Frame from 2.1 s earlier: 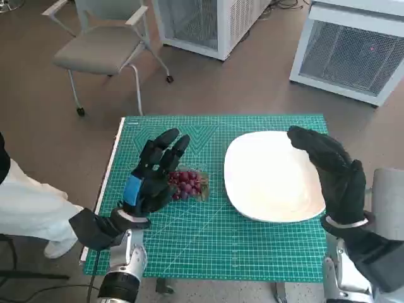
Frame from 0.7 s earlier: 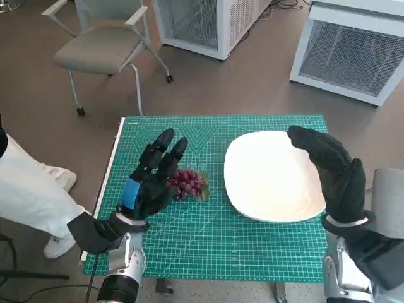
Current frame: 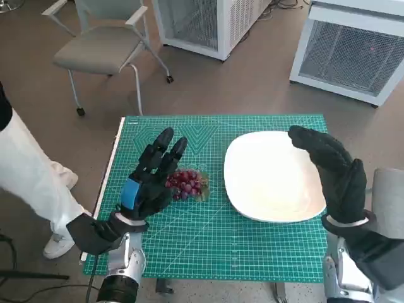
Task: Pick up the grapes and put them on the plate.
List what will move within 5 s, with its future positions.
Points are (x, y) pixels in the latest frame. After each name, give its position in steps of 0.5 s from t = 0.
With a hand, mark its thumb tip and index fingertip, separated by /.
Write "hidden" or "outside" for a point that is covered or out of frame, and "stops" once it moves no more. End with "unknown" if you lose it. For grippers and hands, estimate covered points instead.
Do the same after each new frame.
left black-gloved robot hand: (172, 189)/(184, 139) (171, 190)/(185, 140) (177, 188)/(176, 132) (182, 190)/(171, 130) (184, 202)/(180, 145) (186, 207)/(187, 154) (183, 204)/(188, 152) (181, 202)/(190, 151) (182, 201)/(191, 155) (182, 195)/(191, 161) (182, 190)/(191, 166)

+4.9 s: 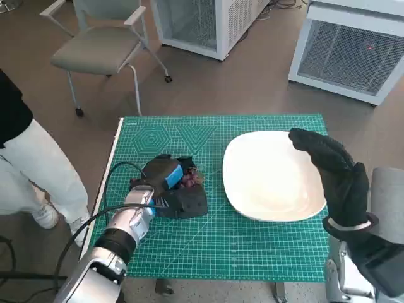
bunch of red grapes: (176, 182) (176, 182) (181, 172) (186, 156) (188, 150) (202, 144) (239, 147) (264, 155) (272, 163) (273, 166) (276, 179)
left black-gloved robot hand: (182, 191)/(191, 165) (182, 189)/(192, 166) (186, 180)/(198, 154) (188, 167)/(205, 134) (189, 162)/(209, 128) (204, 157)/(224, 122) (241, 160)/(263, 127) (267, 166)/(288, 136) (275, 174)/(295, 146) (276, 177)/(295, 149) (272, 184)/(301, 150)
right black-gloved robot hand: (360, 164)/(291, 132) (359, 163)/(291, 133) (362, 163)/(293, 133) (365, 162)/(296, 131) (367, 163)/(297, 130) (370, 163)/(300, 129) (377, 165)/(304, 129) (383, 167)/(309, 128) (383, 166)/(309, 128) (381, 166)/(307, 128) (378, 165)/(305, 129)
bystander's hand: outside (30, 93)/(42, 96) outside (10, 98)/(19, 99) (27, 108)/(37, 113) (32, 107)/(42, 112) (32, 108)/(42, 114) (31, 109)/(41, 115) (32, 108)/(42, 114) stops

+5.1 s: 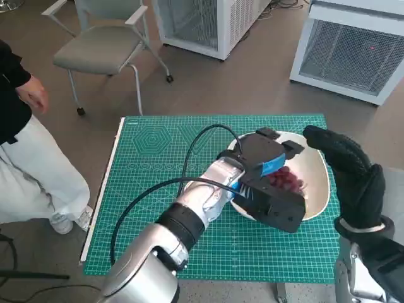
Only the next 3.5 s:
left black-gloved robot hand: (271, 186)/(302, 150) (267, 176)/(293, 135) (263, 167)/(284, 121) (234, 165)/(242, 117) (208, 169)/(205, 122) (199, 171)/(199, 122) (191, 172)/(193, 122) (184, 174)/(189, 122)
right black-gloved robot hand: (377, 165)/(305, 129) (376, 164)/(304, 129) (375, 163)/(304, 129) (374, 163)/(303, 128) (373, 162)/(302, 128) (372, 160)/(301, 126) (371, 158)/(299, 125) (371, 157)/(299, 124)
bystander's hand: (35, 107)/(45, 113) (23, 117)/(32, 117) (11, 128)/(19, 121) outside outside outside outside outside

